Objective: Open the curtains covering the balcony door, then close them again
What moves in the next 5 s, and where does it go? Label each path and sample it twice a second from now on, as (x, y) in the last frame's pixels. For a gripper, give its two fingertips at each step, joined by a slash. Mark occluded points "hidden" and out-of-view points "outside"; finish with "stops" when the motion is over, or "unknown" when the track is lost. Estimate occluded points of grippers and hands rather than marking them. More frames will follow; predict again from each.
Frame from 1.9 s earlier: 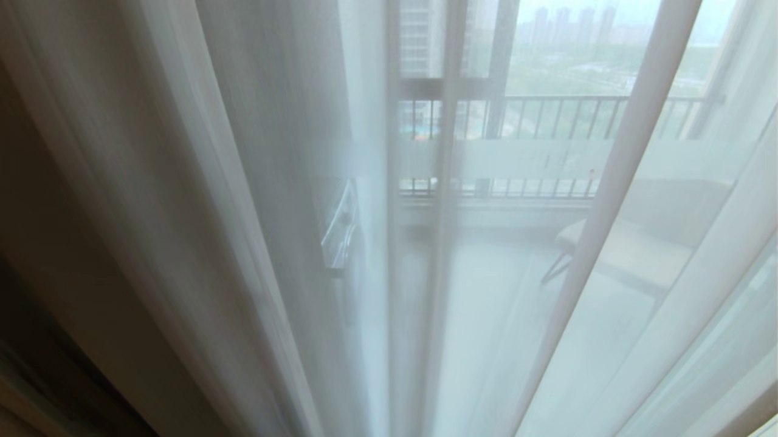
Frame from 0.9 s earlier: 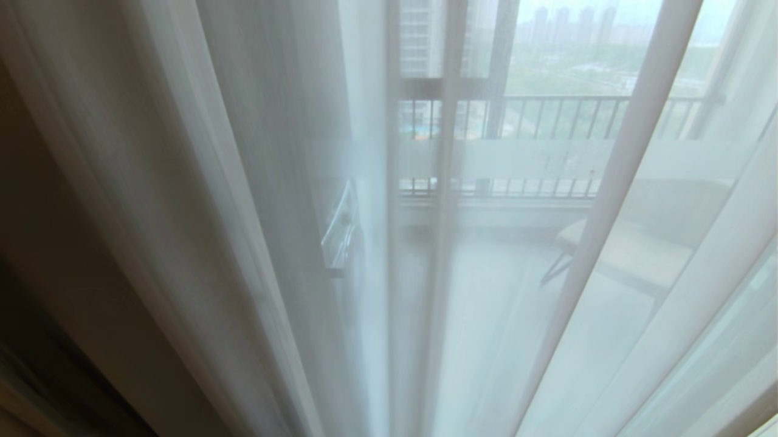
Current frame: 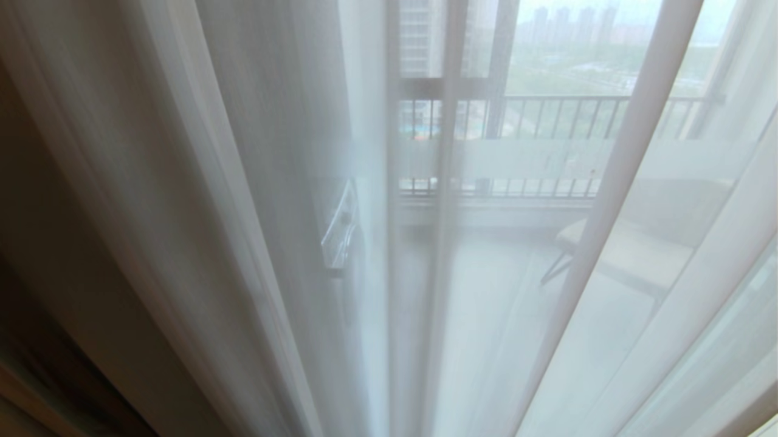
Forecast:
brown blackout curtain: (58, 322) (58, 322) (58, 322) (59, 320) (63, 310) (73, 301) (103, 267) (119, 246) (134, 237) (141, 234) (153, 233)
left gripper: outside outside outside outside outside outside (69, 8)/(66, 4) (123, 7)/(118, 3) (176, 39)/(171, 34) (213, 58)/(208, 52) (250, 83)/(247, 77)

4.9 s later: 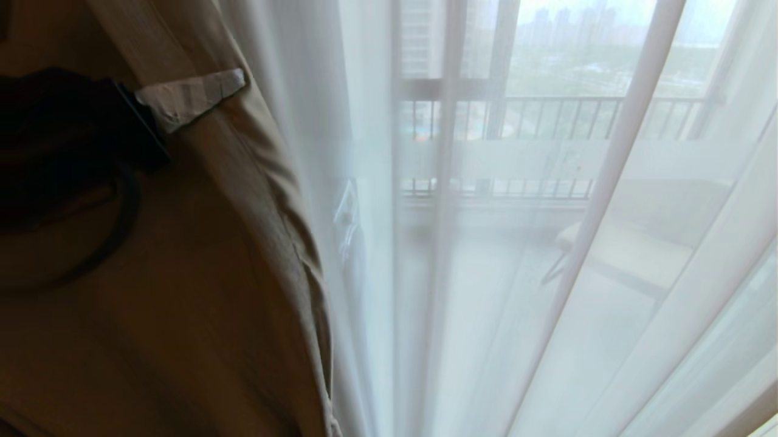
brown blackout curtain: (151, 233) (159, 232) (162, 232) (163, 233) (165, 232) (161, 233) (179, 229) (199, 225) (213, 222) (190, 229) (152, 251)
left gripper: (243, 79)/(239, 73) (270, 95)/(267, 89) (285, 113)/(281, 107) (295, 146)/(292, 141) (300, 143)/(297, 138) (295, 133)/(291, 128) (341, 136)/(337, 131) (391, 139)/(387, 134) (423, 136)/(420, 131) (344, 93)/(340, 88) (190, 47)/(187, 43)

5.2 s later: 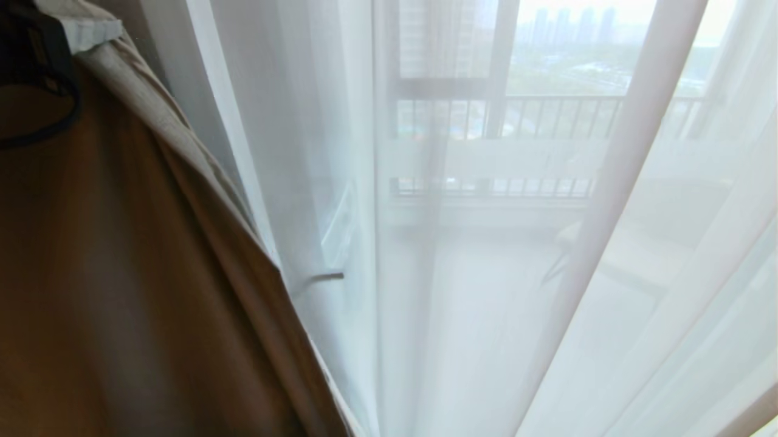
brown blackout curtain: (136, 261) (117, 267) (108, 272) (128, 248) (166, 225) (243, 215) (315, 208) (362, 209) (384, 216) stops
left gripper: (122, 29)/(118, 24) (101, 48)/(81, 36) (87, 48)/(47, 30) (52, 110)/(22, 90) (24, 161)/(5, 141) outside outside (36, 395)/(9, 393) outside outside outside

